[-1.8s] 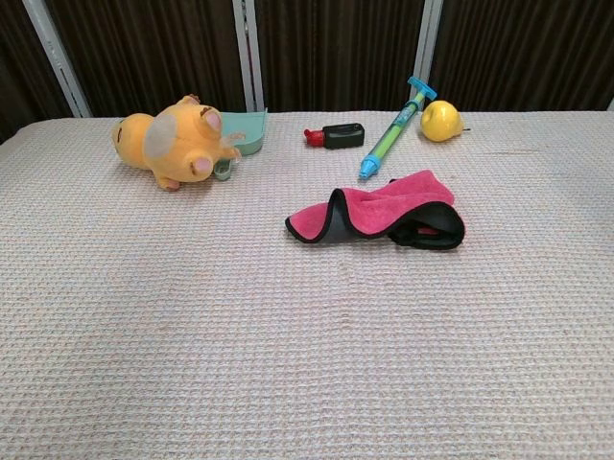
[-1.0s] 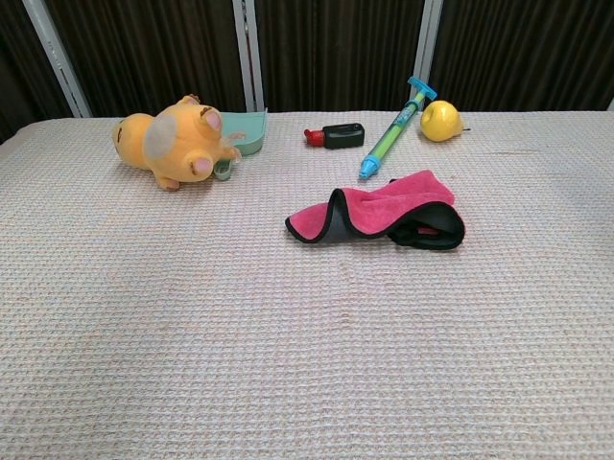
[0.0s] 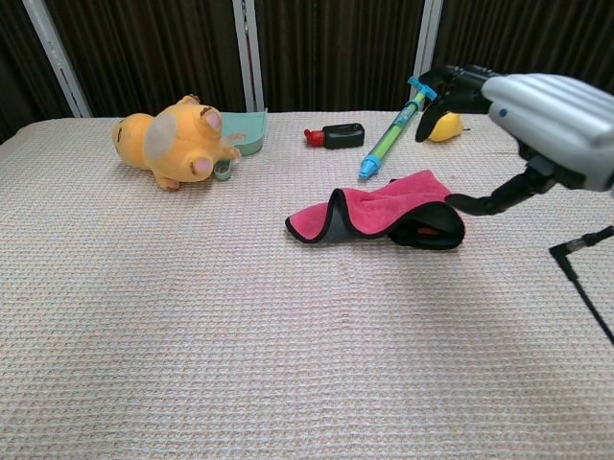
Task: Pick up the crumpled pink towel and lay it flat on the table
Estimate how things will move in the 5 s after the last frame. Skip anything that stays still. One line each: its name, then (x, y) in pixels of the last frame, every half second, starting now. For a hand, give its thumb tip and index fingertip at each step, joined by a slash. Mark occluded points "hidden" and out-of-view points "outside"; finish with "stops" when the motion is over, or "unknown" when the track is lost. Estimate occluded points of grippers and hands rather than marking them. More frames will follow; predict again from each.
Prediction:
pink towel with black trim: (379, 212) (379, 212) (379, 212) (379, 212) (378, 211) (378, 211) (378, 210) (377, 209) (380, 188) (373, 137) (378, 113)
right robot hand: (446, 199)/(418, 140) (391, 245)/(352, 180) (369, 250)/(344, 178) (364, 239)/(344, 167) (373, 226)/(349, 158) (380, 221)/(365, 185) (378, 220)/(370, 204) (376, 210)/(366, 193) (383, 141)/(374, 125) outside outside

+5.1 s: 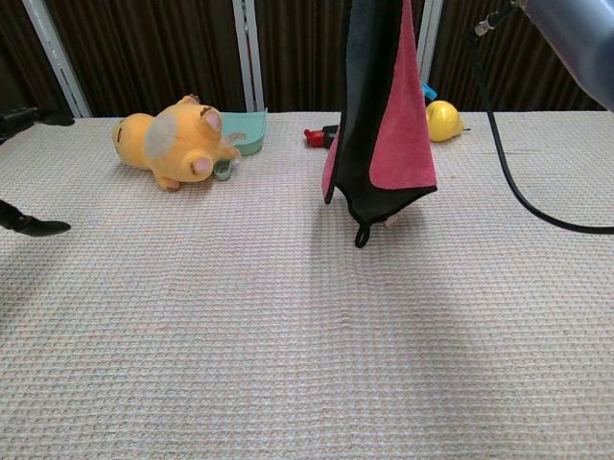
pink towel with black trim: (380, 111) (371, 110) (358, 108) (351, 108) (326, 109) (319, 111) (310, 112) (308, 112) (308, 113) (309, 113) (316, 112)
left robot hand: (70, 227)/(74, 122) (180, 191)/(164, 82) (251, 183)/(232, 73) (277, 196)/(260, 87) (289, 199)/(272, 92) (291, 210)/(273, 103) (292, 215)/(272, 112) (259, 202)/(254, 128) (241, 188)/(235, 154) (238, 181)/(227, 167) (235, 166)/(225, 156)

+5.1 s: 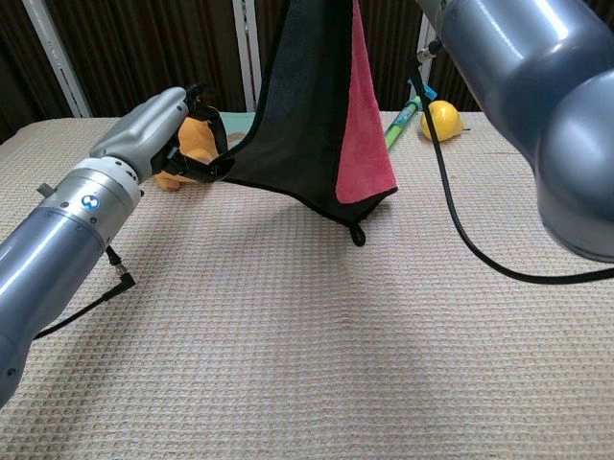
pink towel with black trim: (319, 111) (315, 115) (328, 103) (343, 89) (345, 91) (353, 118) (355, 145) (365, 161) (376, 178) (379, 208) (372, 227)
left robot hand: (234, 161)/(224, 152) (220, 125)/(212, 112) (225, 63)/(218, 50) (245, 11)/(239, 8) outside (254, 73)/(246, 56) (248, 108)/(239, 89) (256, 137)/(245, 118) (252, 174)/(240, 155) (241, 225)/(228, 206) (243, 257)/(230, 238)
right robot hand: outside outside outside outside outside (475, 59)/(477, 43) (482, 95)/(488, 79) (498, 113)/(504, 100) (530, 139)/(530, 129) (539, 172)/(536, 168) (526, 198)/(522, 190)

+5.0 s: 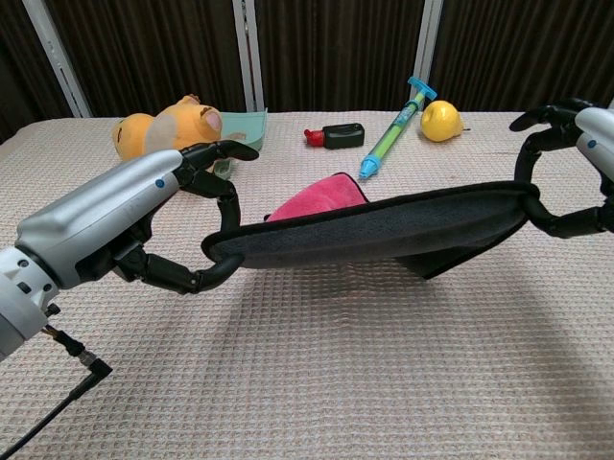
pink towel with black trim: (372, 227) (371, 242) (365, 255) (361, 266) (364, 284) (365, 299) (365, 310) (366, 322) (370, 330) (378, 353) (378, 353)
left robot hand: (243, 257)/(230, 238) (249, 280)/(236, 260) (247, 308)/(233, 289) (245, 329)/(232, 307) (250, 361)/(235, 339) (250, 388)/(236, 363) (248, 407)/(234, 381) (254, 430)/(242, 401) (247, 458)/(260, 407) (225, 458)/(296, 363) (214, 382)/(251, 306)
right robot hand: (526, 198)/(522, 190) (529, 218)/(526, 206) (532, 242)/(528, 230) (529, 262)/(525, 251) (537, 286)/(533, 277) (542, 305)/(537, 296) (548, 323)/(543, 312) (552, 337)/(546, 327) (561, 359)/(522, 315) (571, 388)/(515, 272) (594, 324)/(556, 211)

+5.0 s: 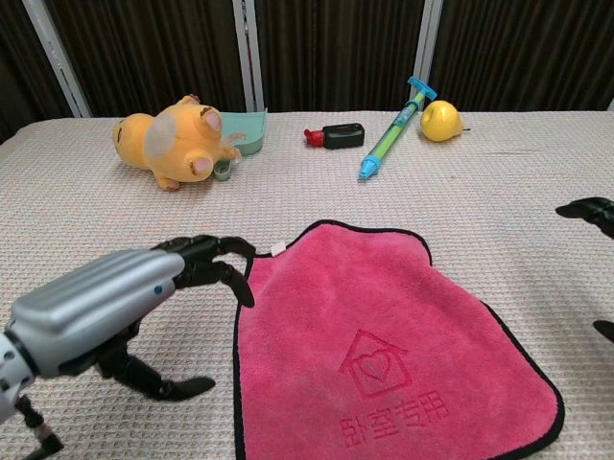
left robot hand: (214, 382)/(251, 306) (226, 273)/(241, 229) (239, 265)/(247, 233) (247, 258)/(252, 236) (249, 287)/(261, 254) (237, 272)/(251, 235) (232, 276)/(247, 240) (245, 279)/(259, 247) (262, 279)/(275, 246) (264, 279)/(272, 260) (260, 270)/(264, 260)
right robot hand: (594, 324)/(556, 211) (607, 290)/(578, 179) (607, 289)/(580, 179) (605, 288)/(579, 181) (607, 286)/(584, 178) (607, 286)/(584, 176) (602, 287)/(579, 180) (604, 291)/(582, 184) (603, 295)/(579, 187) (600, 298)/(576, 190) (599, 300)/(575, 190)

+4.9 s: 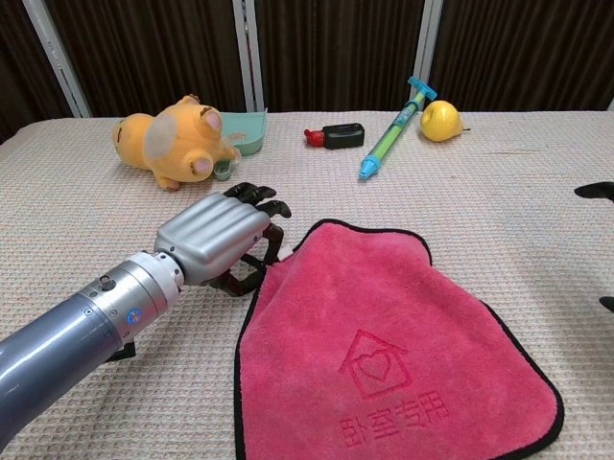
left robot hand: (263, 274)/(268, 264) (247, 255)/(251, 248) (232, 251)/(235, 245) (223, 260)/(227, 252) (207, 280)/(243, 226) (210, 235)/(257, 191) (194, 285)/(267, 264) (202, 382)/(292, 374) (217, 443)/(313, 440) (212, 458)/(298, 458) (196, 458)/(262, 458)
right robot hand: (600, 300)/(575, 191) (598, 299)/(574, 189) (599, 299)/(574, 190) (599, 301)/(574, 191) (599, 300)/(574, 189) (599, 297)/(574, 187) (600, 295)/(576, 186) (599, 291)/(578, 182) (602, 284)/(582, 173) (604, 279)/(587, 168) (603, 279)/(586, 167)

